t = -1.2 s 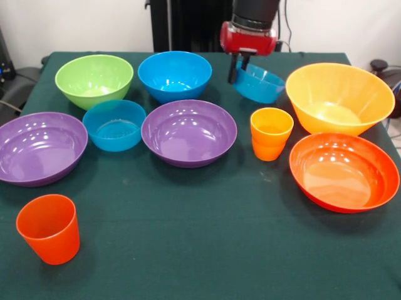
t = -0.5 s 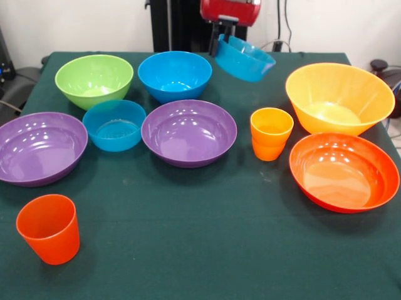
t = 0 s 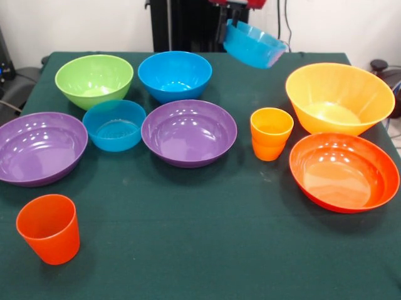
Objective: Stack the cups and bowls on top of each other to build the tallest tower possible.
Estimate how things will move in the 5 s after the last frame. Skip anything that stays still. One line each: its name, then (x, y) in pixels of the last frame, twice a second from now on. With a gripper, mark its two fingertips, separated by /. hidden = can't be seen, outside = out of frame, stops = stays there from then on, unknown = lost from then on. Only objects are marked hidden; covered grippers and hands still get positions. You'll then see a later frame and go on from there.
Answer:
translucent blue bowl: (254, 45) (265, 28) (271, 21) (281, 21) (296, 22) (306, 23) (316, 31) (329, 44) (328, 55) (318, 62) (315, 63)
gripper: (228, 43)/(228, 43) (238, 26)/(238, 26) (242, 19)/(242, 19) (254, 20)/(254, 20) (270, 23)/(270, 23) (279, 22)/(279, 22) (291, 32)/(291, 32) (304, 44)/(304, 44) (303, 54)/(303, 54) (293, 62)/(293, 62) (282, 64)/(282, 64)

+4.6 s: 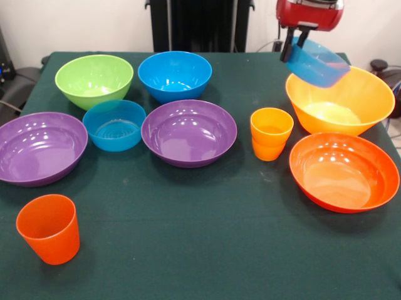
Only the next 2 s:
gripper: (291, 63)/(291, 63) (282, 64)/(282, 64) (291, 63)/(291, 63) stops

